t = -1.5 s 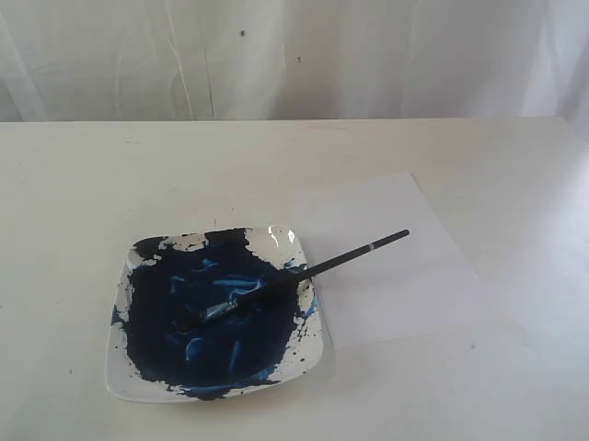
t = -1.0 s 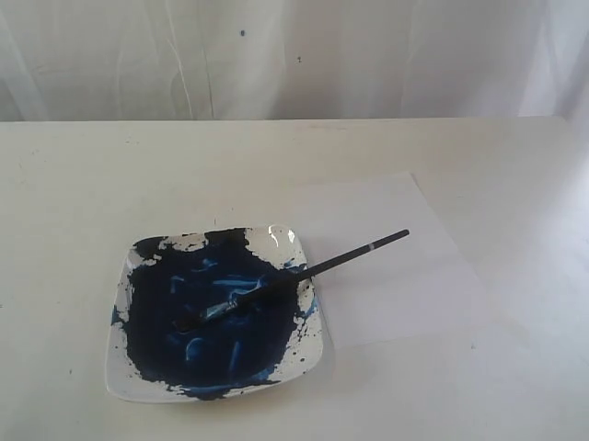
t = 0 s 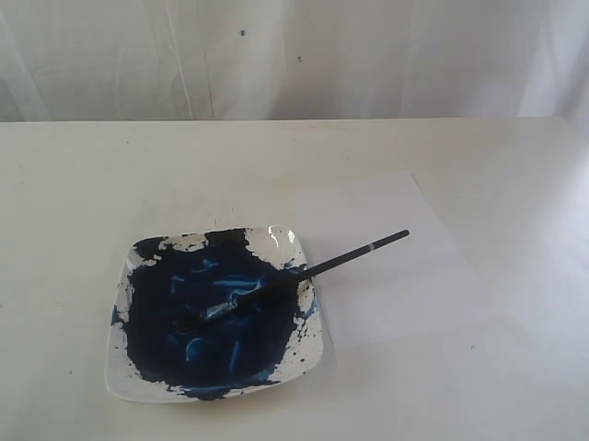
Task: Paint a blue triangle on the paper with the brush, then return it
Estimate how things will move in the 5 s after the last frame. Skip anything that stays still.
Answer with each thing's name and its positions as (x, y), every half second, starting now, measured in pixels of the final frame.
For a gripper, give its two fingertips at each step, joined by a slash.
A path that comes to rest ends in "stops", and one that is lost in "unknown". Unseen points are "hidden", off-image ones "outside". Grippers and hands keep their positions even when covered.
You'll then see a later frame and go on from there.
robot's right gripper: outside outside (496, 174)/(496, 174) (352, 230)/(360, 243) (332, 236)/(343, 260) (325, 247)/(336, 270) (332, 251)/(341, 273) (336, 247)/(344, 270) (328, 244)/(336, 266) (321, 238)/(328, 259) (315, 239)/(322, 261)

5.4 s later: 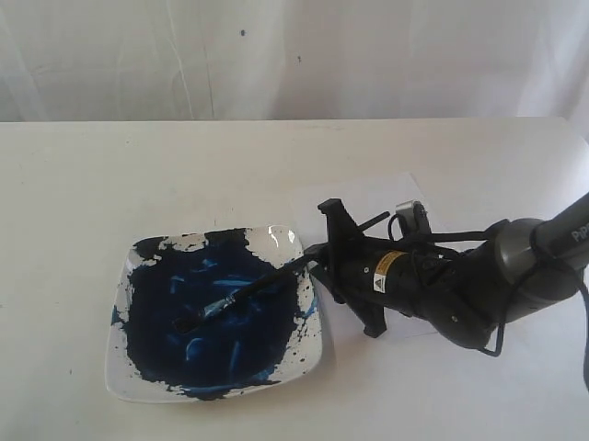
robot's right gripper: (310, 250)/(316, 268) (319, 237)/(328, 254) (324, 233)/(331, 246) (323, 237)/(330, 249) (318, 235)/(332, 261) (318, 235)/(331, 261) (318, 228)/(331, 253) (317, 234)/(330, 259) (313, 234)/(324, 257) (317, 241)/(324, 255) (319, 241)/(325, 253)

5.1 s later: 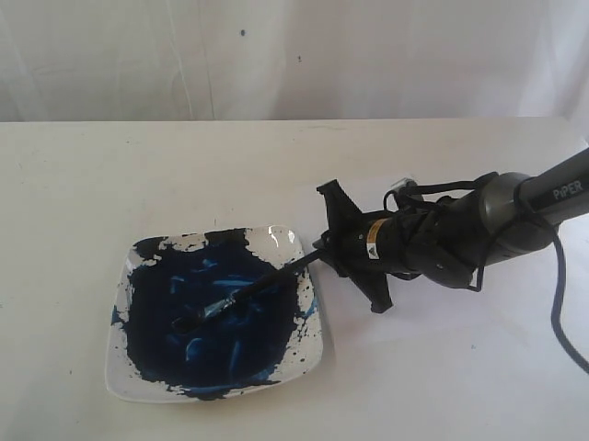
black paintbrush: (281, 273) (269, 237) (223, 130) (190, 185) (185, 130) (181, 130) (184, 125) (238, 80) (411, 42) (480, 42) (487, 55)
robot's left gripper: outside outside outside outside outside outside outside outside outside (80, 169)/(84, 170) (320, 217)/(322, 218)
robot's right gripper: (320, 243)/(324, 251) (317, 212)/(321, 219) (194, 108)/(200, 101) (168, 182)/(174, 174) (163, 121)/(169, 114) (161, 106)/(168, 101) (162, 102)/(170, 98) (197, 57)/(206, 53) outside outside (487, 7)/(495, 7)

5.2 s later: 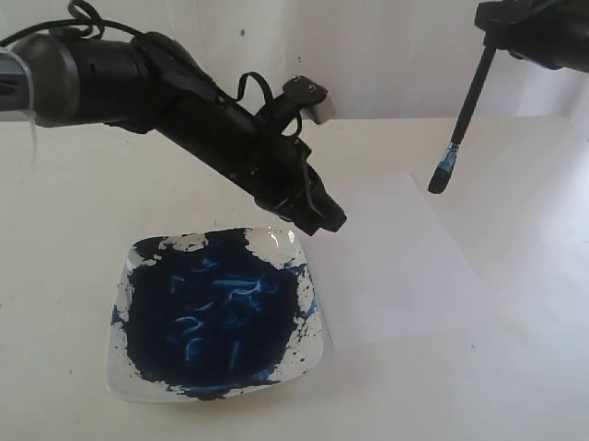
black paintbrush: (486, 60) (476, 65) (466, 70) (456, 74) (456, 74) (456, 74) (436, 78) (416, 82) (397, 85) (390, 88) (383, 91)
robot's left gripper: (326, 222)/(328, 224) (346, 276)/(347, 278) (353, 296)/(354, 299) (336, 300)/(337, 303) (343, 307)/(345, 310) stops
robot's right gripper: (477, 19)/(485, 19) (455, 38)/(462, 38) (451, 35)/(458, 34) (449, 33)/(456, 33) (449, 33)/(456, 33) (449, 33)/(456, 33) (449, 33)/(456, 33) (440, 31)/(446, 31) (383, 63)/(389, 60) (375, 82)/(381, 79) (365, 78)/(370, 74)

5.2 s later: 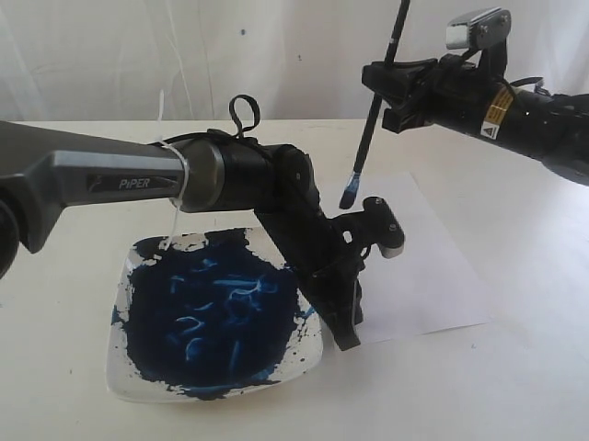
black paintbrush: (380, 92) (379, 115) (403, 119) (432, 114) (440, 95) (435, 90) (420, 95) (419, 98) (413, 107) (407, 120) (404, 130)
robot's right gripper: (365, 77)/(371, 73) (365, 94)/(371, 92) (390, 93)/(395, 91) (427, 89)/(433, 87) (428, 67)/(434, 64) (436, 65)/(441, 65) (406, 81)/(413, 81) (410, 85)/(417, 86) (405, 90)/(412, 91) (405, 93)/(411, 94) (402, 101)/(408, 102)

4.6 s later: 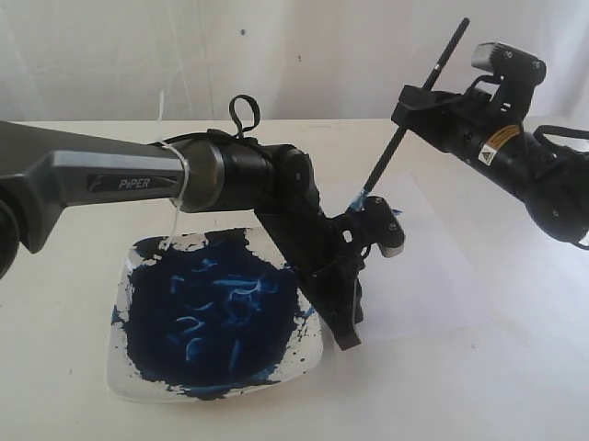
black paintbrush: (407, 120) (405, 131) (415, 137) (431, 137) (443, 140) (451, 141) (459, 114) (453, 104) (445, 96) (439, 104) (438, 100)
robot's right gripper: (405, 94)/(412, 95) (402, 102)/(408, 103) (412, 107)/(419, 108) (427, 111)/(435, 111) (438, 114)/(447, 114) (448, 109)/(457, 110) (455, 82)/(463, 83) (440, 61)/(449, 60) (439, 72)/(448, 71) (435, 77)/(443, 76) (434, 71)/(442, 71)

